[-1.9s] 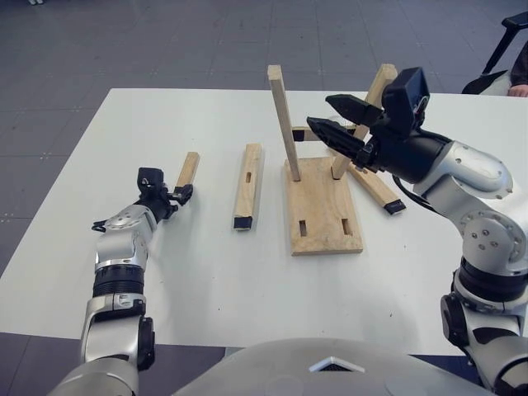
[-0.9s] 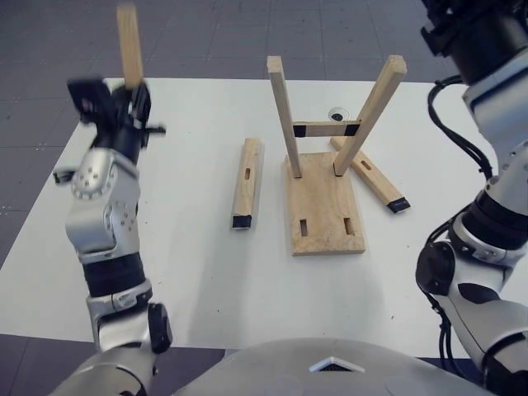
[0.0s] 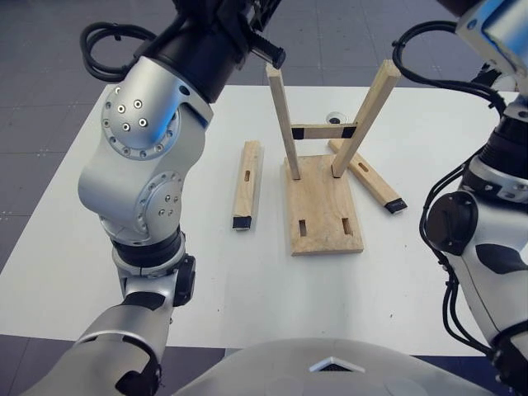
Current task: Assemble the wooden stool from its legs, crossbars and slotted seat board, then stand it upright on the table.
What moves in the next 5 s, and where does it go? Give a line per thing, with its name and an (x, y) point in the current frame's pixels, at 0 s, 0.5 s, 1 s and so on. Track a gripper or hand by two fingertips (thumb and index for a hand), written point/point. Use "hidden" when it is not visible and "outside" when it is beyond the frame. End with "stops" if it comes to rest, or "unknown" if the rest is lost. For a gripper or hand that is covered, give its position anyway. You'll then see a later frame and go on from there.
short wooden crossbar: hidden hidden (299, 2) hidden hidden (421, 104) (380, 144) (376, 145) (413, 147) (411, 164) (408, 175)
slotted wooden leg: (365, 176) (365, 176) (365, 176) (365, 176) (365, 176) (365, 176) (365, 176) (369, 175) (401, 172) (398, 190) (395, 202)
left gripper: (258, 0)/(290, 0) (284, 0)/(312, 0) (283, 0)/(311, 3) (254, 1)/(292, 13) (219, 1)/(264, 18) (173, 2)/(219, 7) (194, 14)/(237, 21) (196, 14)/(239, 21) (201, 14)/(245, 22) (210, 20)/(252, 27) (209, 22)/(251, 29)
right gripper: outside outside outside outside outside (420, 88)/(437, 83) (377, 130)/(394, 126) (371, 132)/(389, 128) (412, 133)/(428, 134) (410, 149)/(427, 151) (407, 161)/(425, 163)

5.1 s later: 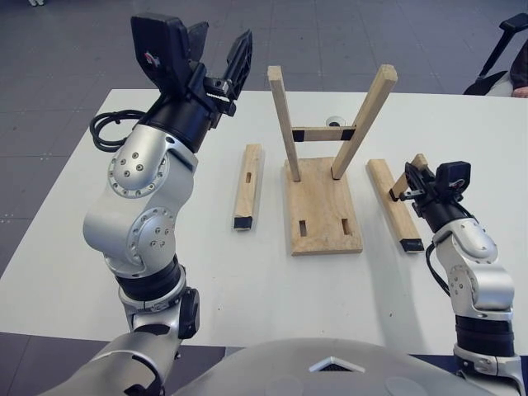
short wooden crossbar: (408, 177) (410, 170) (413, 163) (414, 164) (414, 165) (413, 165) (410, 165) (410, 166) (410, 166) hidden hidden
slotted wooden leg: (394, 205) (398, 197) (400, 191) (401, 191) (401, 192) (401, 192) (398, 192) (395, 190) (394, 189) hidden (353, 37)
left gripper: (208, 22)/(250, 30) (209, 24)/(251, 31) (209, 24)/(252, 32) (209, 23)/(252, 29) (208, 22)/(251, 26) (202, 26)/(245, 30) (192, 37)/(236, 41) (199, 34)/(243, 37) (213, 23)/(255, 25) (239, 0)/(276, 0) (268, 0)/(293, 0)
right gripper: (406, 163)/(424, 165) (418, 112)/(446, 113) (432, 67)/(467, 67) (454, 41)/(490, 41) (475, 15)/(513, 15) (457, 79)/(496, 79) (394, 233)/(433, 233) (394, 220)/(422, 216) (394, 212)/(415, 206) outside (330, 6)/(355, 0)

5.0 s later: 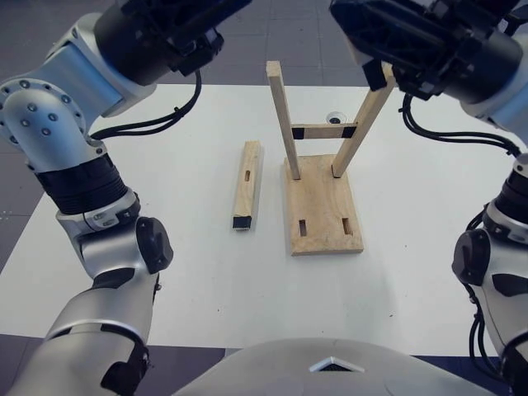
short wooden crossbar: hidden hidden hidden hidden (320, 106) (331, 170) (323, 201) (319, 196) stops
slotted wooden leg: (353, 37) (287, 25) (276, 25) (268, 33) (250, 98) (261, 171) (263, 204) (257, 201) (259, 198) (260, 194) (262, 193)
left gripper: (268, 0)/(293, 0) (280, 0)/(303, 0) (280, 0)/(305, 0) (287, 0)/(312, 0) (285, 103)/(307, 119) (301, 171)/(314, 197) (302, 198)/(308, 223) (297, 194)/(304, 219) (299, 193)/(304, 217) stops
right gripper: (330, 6)/(355, 0) (291, 66)/(313, 34) (285, 76)/(306, 45) (287, 97)/(305, 57) (337, 171)/(338, 121) (372, 232)/(369, 187) (375, 234)/(370, 191) (371, 234)/(367, 192) (368, 233)/(369, 192) (365, 231)/(371, 193) (363, 230)/(372, 194)

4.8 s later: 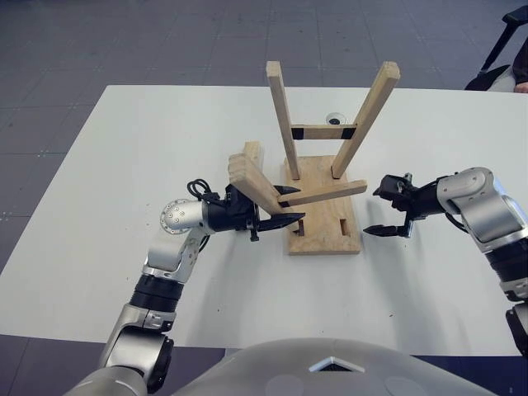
short wooden crossbar: (322, 194) (322, 198) (323, 201) (317, 195) (313, 197) (312, 201) (307, 205) (306, 207) (308, 200) (309, 196) (307, 201)
slotted wooden leg: (262, 192) (262, 195) (262, 198) (261, 192) (258, 193) (258, 192) (253, 193) (251, 196) (254, 191) (255, 187) (254, 200)
slotted wooden seat board: (321, 205) (320, 205) (319, 206) (309, 197) (305, 196) (304, 199) (300, 205) (301, 204) (301, 198) (301, 195) (296, 199)
H-shaped wooden leg pair with crossbar: (324, 123) (323, 124) (323, 125) (310, 117) (306, 117) (307, 120) (306, 125) (307, 124) (306, 119) (306, 116) (291, 120)
left gripper: (301, 190)/(305, 215) (302, 193)/(306, 218) (302, 197)/(306, 221) (297, 190)/(301, 213) (294, 191)/(297, 214) (294, 194)/(296, 217) (290, 198)/(290, 221) (290, 198)/(290, 222) (290, 193)/(291, 216) (290, 189)/(292, 212) (274, 202)/(283, 234)
right gripper: (363, 230)/(372, 194) (362, 230)/(371, 193) (361, 229)/(370, 193) (357, 223)/(367, 187) (355, 220)/(366, 183) (354, 220)/(365, 182) (352, 220)/(363, 182) (344, 218)/(356, 181) (318, 221)/(328, 184) (300, 228)/(312, 191) (299, 231)/(307, 194)

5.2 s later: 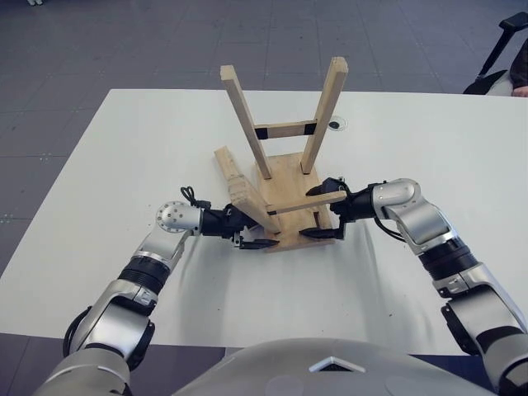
slotted wooden leg: (253, 205) (253, 204) (255, 202) (254, 201) (254, 199) (255, 194) (255, 190) (255, 189) (251, 196) (257, 191) (258, 191)
H-shaped wooden leg pair with crossbar: (285, 122) (289, 121) (290, 121) (289, 121) (290, 120) (293, 118) stops
left gripper: (268, 207)/(280, 243) (257, 203)/(269, 243) (174, 84)/(203, 120) (255, 93)/(283, 111) (306, 93)/(331, 102) (312, 80)/(333, 94) (319, 68)/(334, 87) outside (299, 89)/(321, 100) outside outside
right gripper: (299, 232)/(305, 195) (298, 229)/(309, 192) (299, 229)/(312, 194) (299, 227)/(312, 193) (299, 226)/(313, 191) (300, 225)/(315, 190) (300, 224)/(316, 188) (300, 223)/(317, 186) (301, 223)/(317, 187) (302, 222)/(318, 187) (317, 210)/(343, 181)
person's hand: (514, 90)/(511, 95) (516, 89)/(512, 94) (516, 91)/(513, 96) (516, 90)/(513, 95) (516, 90)/(512, 95) (516, 90)/(513, 95) (516, 91)/(513, 96) (516, 90)/(512, 95) (517, 92)/(514, 97) (519, 91)/(516, 96) (512, 59)/(506, 64)

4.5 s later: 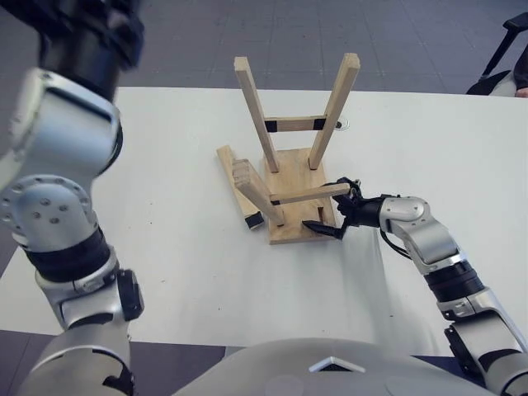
slotted wooden leg: (240, 186) (236, 187) (232, 188) (225, 190) (155, 82) (206, 8) (295, 9) (315, 10) (326, 8) (336, 11) (378, 21)
left gripper: outside outside outside (207, 202)/(234, 204) (139, 86)/(166, 82) (203, 3)/(228, 0) (299, 0)/(319, 0) (317, 0)/(338, 1) (319, 0)/(341, 14) (318, 3)/(347, 30) (254, 3)/(288, 20)
right gripper: (302, 222)/(318, 187) (317, 210)/(343, 181) (332, 199)/(367, 175) (363, 164)/(409, 142) outside outside (309, 0)/(334, 0) (314, 0)/(337, 0) (324, 0)/(343, 0) (333, 0)/(351, 0) (363, 17)/(369, 12)
person's hand: (519, 91)/(516, 96) (512, 59)/(506, 64) (505, 28)/(497, 32) (494, 26)/(486, 31) outside (502, 35)/(496, 40) outside outside outside outside outside

